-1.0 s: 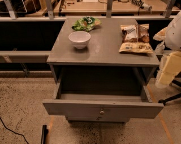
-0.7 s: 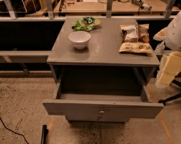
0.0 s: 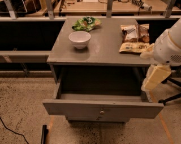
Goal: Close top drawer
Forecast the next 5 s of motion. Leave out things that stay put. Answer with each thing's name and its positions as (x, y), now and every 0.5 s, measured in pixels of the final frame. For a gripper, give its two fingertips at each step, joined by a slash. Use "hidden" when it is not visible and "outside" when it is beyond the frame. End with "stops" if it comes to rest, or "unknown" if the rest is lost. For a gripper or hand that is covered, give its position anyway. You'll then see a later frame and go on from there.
gray drawer with round knob: (102, 93) (102, 93) (102, 93) (102, 93) (102, 93) (102, 93) (102, 93) (102, 93) (102, 91) (102, 86) (102, 83)
robot gripper with yellow fingers: (141, 56)/(143, 89) (129, 81)/(129, 92) (125, 92)/(125, 96) (125, 97)/(125, 100) (125, 102)/(125, 105) (125, 108)/(125, 111) (124, 110)/(123, 113) (122, 111)/(121, 113) (121, 107)/(120, 110) (121, 97)/(120, 100) (119, 89)/(119, 92)

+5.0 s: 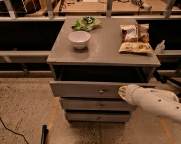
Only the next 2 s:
robot gripper with yellow fingers: (119, 89)/(119, 92) (117, 87)/(116, 90) (118, 84)/(117, 87) (122, 81)/(121, 83) (126, 78)/(125, 80)

